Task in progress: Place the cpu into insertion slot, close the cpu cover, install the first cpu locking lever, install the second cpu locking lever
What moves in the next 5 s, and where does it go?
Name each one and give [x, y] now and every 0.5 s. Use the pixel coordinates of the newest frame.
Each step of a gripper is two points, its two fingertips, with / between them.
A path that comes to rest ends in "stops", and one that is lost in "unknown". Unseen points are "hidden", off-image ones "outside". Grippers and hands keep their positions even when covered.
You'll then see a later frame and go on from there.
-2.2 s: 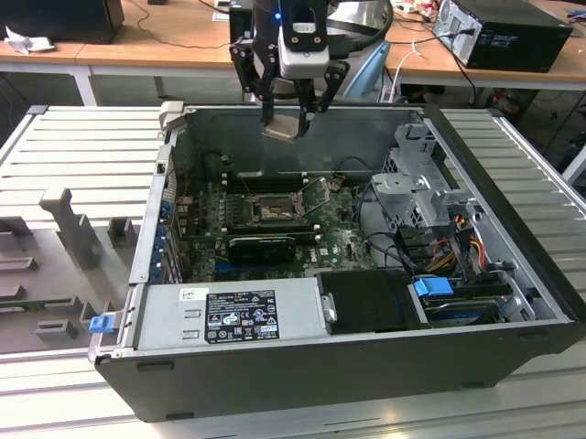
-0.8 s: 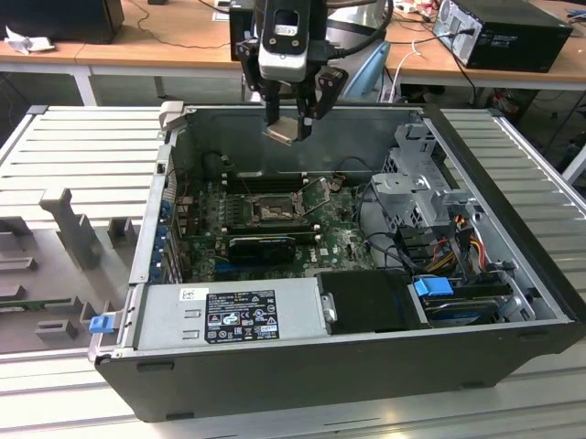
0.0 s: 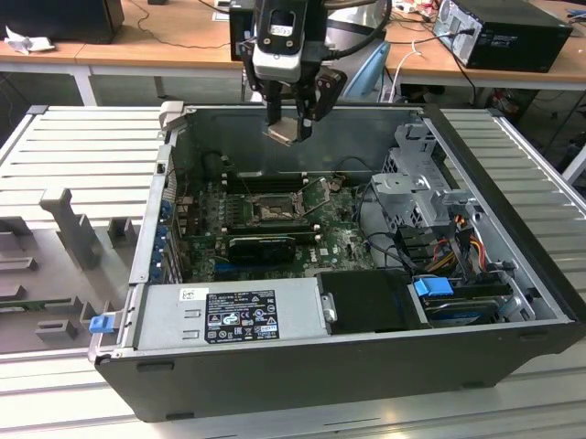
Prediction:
silver CPU chip: [286, 131] [286, 131] [286, 131] [286, 131] [287, 132] [287, 133] [288, 135] [288, 137] [289, 139] [290, 141] [291, 145]
gripper: [302, 140]/[276, 127] [302, 141]/[277, 127] [302, 141]/[277, 127] [302, 142]/[278, 127] [302, 142]/[278, 127] [301, 143]/[278, 128] [301, 144]/[279, 129] [301, 147]/[280, 131] [300, 150]/[282, 133] [299, 154]/[284, 136] [299, 156]/[286, 137]

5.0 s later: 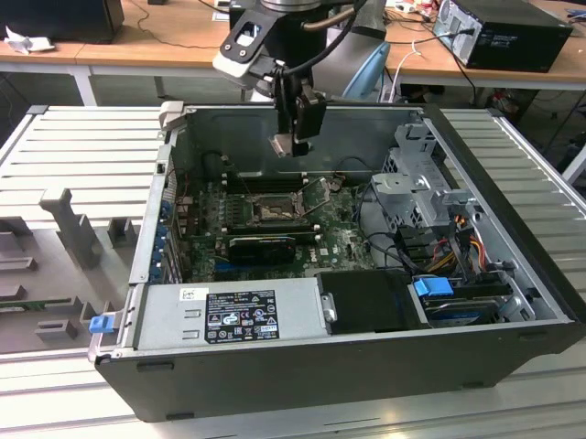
silver CPU chip: [291, 145] [292, 148] [291, 152] [289, 157] [287, 164] [285, 169] [283, 177] [282, 183] [281, 187] [280, 192] [279, 195]
gripper: [299, 156]/[286, 137] [297, 160]/[290, 140] [295, 165]/[290, 145] [292, 171]/[288, 151] [289, 177]/[285, 157] [289, 182]/[285, 162] [286, 190]/[282, 170] [284, 196]/[280, 176] [283, 202]/[280, 182] [281, 207]/[279, 187] [280, 207]/[278, 188]

